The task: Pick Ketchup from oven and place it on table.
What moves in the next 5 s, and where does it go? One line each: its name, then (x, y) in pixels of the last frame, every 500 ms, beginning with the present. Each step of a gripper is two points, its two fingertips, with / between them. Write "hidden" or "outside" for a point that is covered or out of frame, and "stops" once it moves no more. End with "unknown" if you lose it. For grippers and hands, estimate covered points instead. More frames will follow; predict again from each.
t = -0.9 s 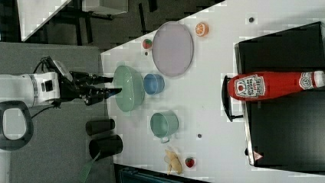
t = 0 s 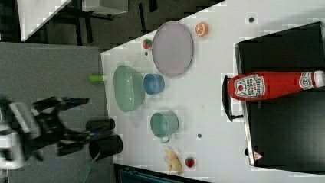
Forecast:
red ketchup bottle: (272, 84) (272, 84) (272, 84) (275, 85) (280, 87) (284, 88) (268, 81) (201, 78) (138, 79) (173, 91) (202, 100)
black two-finger gripper: (89, 100)/(104, 130) (180, 85)/(195, 119) (228, 75)/(237, 112) (244, 73)/(250, 108) (249, 74)/(255, 105) (255, 75)/(259, 102) (242, 69)/(244, 94) (179, 72)/(186, 92) (121, 79)/(133, 94) (159, 91)/(167, 104) (189, 99)/(195, 111)

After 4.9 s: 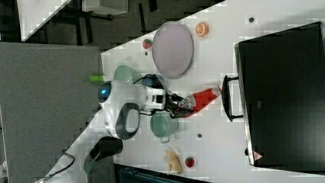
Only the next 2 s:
red ketchup bottle: (200, 101) (207, 98) stops
black two-finger gripper: (187, 100)/(193, 111) (193, 96)/(201, 111) (165, 88)/(176, 104) (125, 78)/(139, 95) (92, 70)/(108, 87)

